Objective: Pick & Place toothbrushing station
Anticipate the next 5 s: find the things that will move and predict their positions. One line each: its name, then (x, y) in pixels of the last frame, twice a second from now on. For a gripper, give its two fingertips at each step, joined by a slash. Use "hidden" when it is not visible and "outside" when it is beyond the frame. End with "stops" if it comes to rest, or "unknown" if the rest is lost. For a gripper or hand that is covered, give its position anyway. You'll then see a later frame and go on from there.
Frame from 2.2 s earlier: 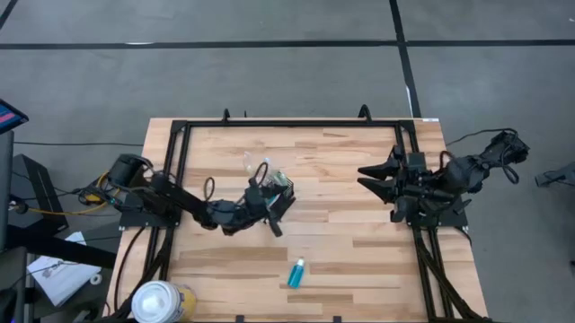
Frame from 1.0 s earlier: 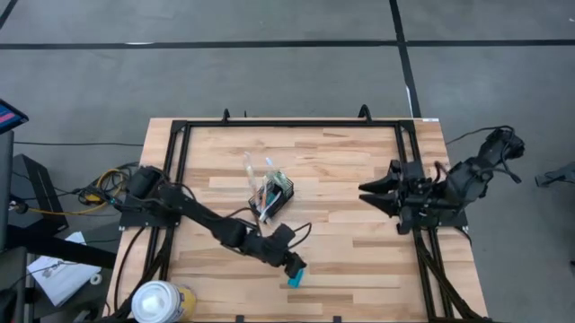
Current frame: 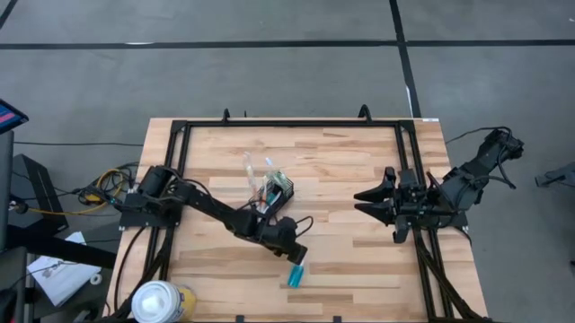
small teal bottle with white cap: (296, 274) (300, 280) (303, 284) (303, 284) (303, 284) (303, 284) (303, 284) (297, 284) (280, 280) (258, 278) (228, 280)
robot's left gripper: (295, 253)/(302, 257) (305, 278)/(312, 284) (303, 268)/(310, 275) (293, 193)/(301, 199) (251, 172)/(254, 178) (243, 191)/(246, 199) (240, 199)/(243, 208) (236, 222)/(239, 229) (236, 224)/(239, 232) (236, 223)/(239, 231) (215, 233)/(217, 241)
robot's right gripper: (356, 206)/(355, 198) (355, 203)/(354, 195) (356, 210)/(356, 203) (342, 263)/(344, 256) (312, 281)/(315, 275) (313, 295)/(318, 287) (311, 288)/(315, 282) (313, 293)/(318, 286) (309, 288)/(311, 285) (277, 278)/(277, 278) (271, 245)/(273, 243)

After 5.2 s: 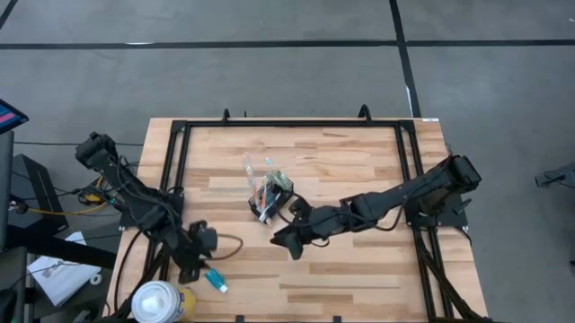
small teal bottle with white cap: (216, 281) hidden hidden hidden hidden (247, 264) (262, 227) (273, 190) (270, 188) (271, 185) (285, 193)
robot's left gripper: (209, 255)/(208, 265) (222, 285)/(215, 299) (225, 285)/(217, 297) (224, 285)/(217, 296) (225, 287)/(223, 292) (251, 272)/(250, 277) (276, 209)/(277, 214) (278, 177)/(280, 181) (272, 174)/(275, 177) (275, 171)/(277, 174) (289, 182)/(291, 186)
robot's right gripper: (271, 240)/(274, 236) (275, 237)/(278, 230) (275, 235)/(278, 229) (273, 228)/(276, 222) (272, 223)/(275, 218) (269, 217)/(272, 212) (295, 159)/(298, 153) (316, 157)/(320, 150) stops

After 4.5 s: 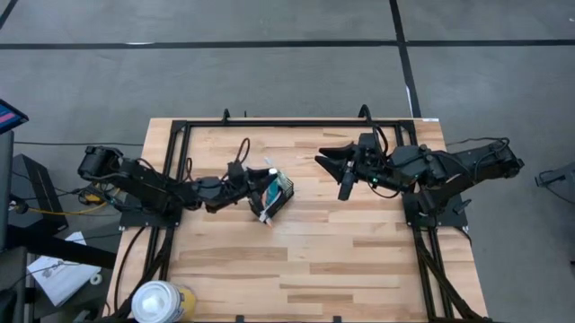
small teal bottle with white cap: (271, 185) (285, 193) (279, 189) stops
robot's left gripper: (275, 171)/(277, 174) (289, 182)/(291, 186) (283, 175)/(286, 179) (281, 179)/(284, 183) (284, 182)/(290, 191) (279, 173)/(280, 183) (166, 152)/(159, 161) (139, 149)/(131, 158) (175, 176)/(167, 187) (126, 133)/(121, 144) (120, 138)/(118, 147)
robot's right gripper: (316, 157)/(320, 150) (316, 161)/(320, 154) (317, 169)/(320, 162) (317, 169)/(320, 161) (317, 169)/(320, 162) (326, 161)/(328, 153) (396, 155)/(399, 144) (413, 159)/(411, 152) (405, 160)/(405, 152) (409, 130)/(409, 124) (477, 112)/(475, 106)

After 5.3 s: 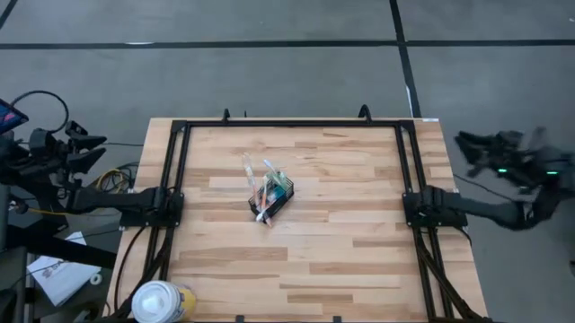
robot's left gripper: (109, 137)/(108, 148) (131, 142)/(132, 151) (185, 151)/(186, 160) (214, 162)/(216, 171) (222, 166)/(225, 177) (227, 171)/(230, 181) stops
robot's right gripper: (460, 135)/(463, 131) (395, 139)/(398, 135) (386, 142)/(390, 138) (381, 149)/(384, 145) (363, 165)/(365, 160) (361, 169)/(362, 164) stops

